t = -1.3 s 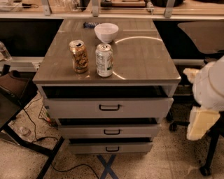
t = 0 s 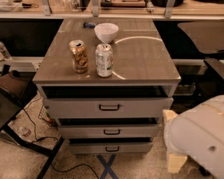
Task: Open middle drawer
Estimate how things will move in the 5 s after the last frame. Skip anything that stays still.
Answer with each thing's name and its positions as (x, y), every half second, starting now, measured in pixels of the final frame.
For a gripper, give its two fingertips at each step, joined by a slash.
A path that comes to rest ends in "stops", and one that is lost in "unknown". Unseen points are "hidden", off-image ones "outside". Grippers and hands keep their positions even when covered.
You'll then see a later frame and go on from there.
robot gripper: (165, 112)/(172, 171) (147, 121)/(156, 175) (129, 131)/(140, 178) (127, 134)/(134, 178) (126, 135)/(130, 178) (120, 133)/(124, 173) (117, 132)/(121, 170) (115, 131)/(119, 168) (113, 130)/(117, 167) (111, 132)/(115, 160) (111, 137)/(113, 154)

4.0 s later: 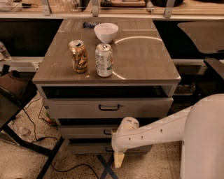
grey drawer with black handle: (110, 127) (110, 128) (109, 131) (109, 133) (109, 134) (109, 135) stops
robot gripper: (113, 130)/(117, 167) (111, 132)/(115, 160) (111, 137)/(113, 154) (111, 142)/(113, 150) (112, 143)/(113, 151) (113, 145)/(114, 152) (114, 148)/(115, 155) (116, 150)/(117, 156) (116, 149)/(117, 156) (119, 141)/(120, 148) (122, 131)/(123, 138)

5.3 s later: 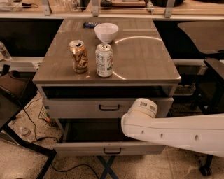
grey drawer with black handle: (109, 136) (109, 136) (109, 136) (109, 136) (109, 136) (109, 136) (109, 136) (109, 137) (109, 142) (110, 148) (110, 151)
robot gripper: (124, 124)/(125, 130) (124, 125)/(125, 131) (127, 128)/(128, 134) (128, 132)/(129, 137) (127, 136)/(128, 141) (125, 135)/(126, 140) (123, 135)/(124, 139) (123, 138)/(124, 142) (128, 148)/(129, 152) (135, 159)/(136, 164) (138, 165)/(139, 170)

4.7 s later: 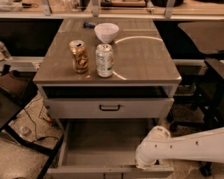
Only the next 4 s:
grey drawer with black handle: (110, 150) (110, 152) (110, 152) (110, 152) (110, 152) (110, 153) (110, 155) stops
robot gripper: (137, 163)/(138, 167) (138, 167)/(139, 171) (137, 166)/(138, 170) (134, 162)/(135, 167) (131, 159)/(133, 163) (132, 165)/(134, 169) (133, 169)/(135, 173) (133, 169)/(135, 175) (132, 164)/(135, 176)

